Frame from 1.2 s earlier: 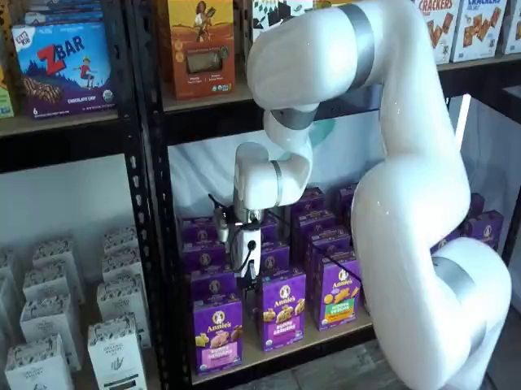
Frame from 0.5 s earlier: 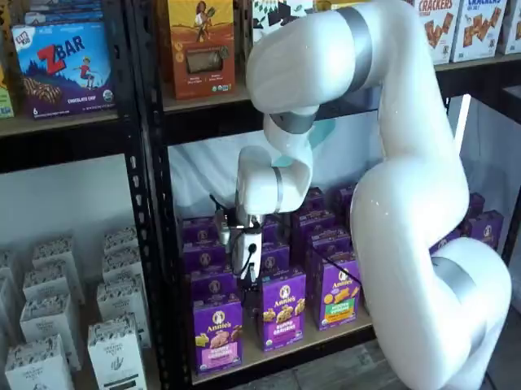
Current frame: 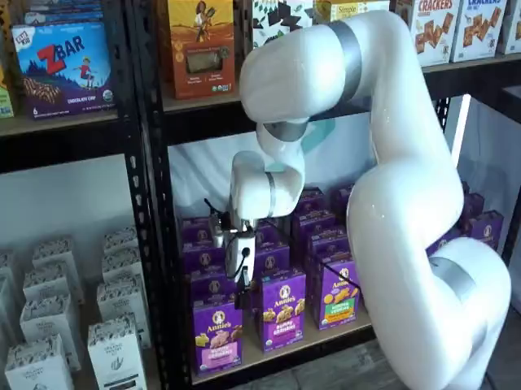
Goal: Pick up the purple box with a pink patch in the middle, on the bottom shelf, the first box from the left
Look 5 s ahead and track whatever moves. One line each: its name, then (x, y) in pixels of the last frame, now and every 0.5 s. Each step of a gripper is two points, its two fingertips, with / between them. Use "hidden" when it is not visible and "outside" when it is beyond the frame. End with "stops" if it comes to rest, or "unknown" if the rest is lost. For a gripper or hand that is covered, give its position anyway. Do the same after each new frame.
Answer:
purple Annie's box with pink patch: (217, 334) (217, 334) (217, 334) (217, 334) (217, 334) (217, 334) (218, 335) (218, 337) (220, 338) (227, 340) (233, 341)
robot gripper: (242, 309)/(237, 292) (238, 312)/(233, 295) (235, 317)/(230, 300) (235, 324)/(230, 307) (234, 330)/(230, 313) (234, 332)/(230, 316) (233, 331)/(230, 318) (233, 330)/(230, 319) (234, 329)/(232, 320) (241, 329)/(238, 320) (248, 329)/(245, 320)

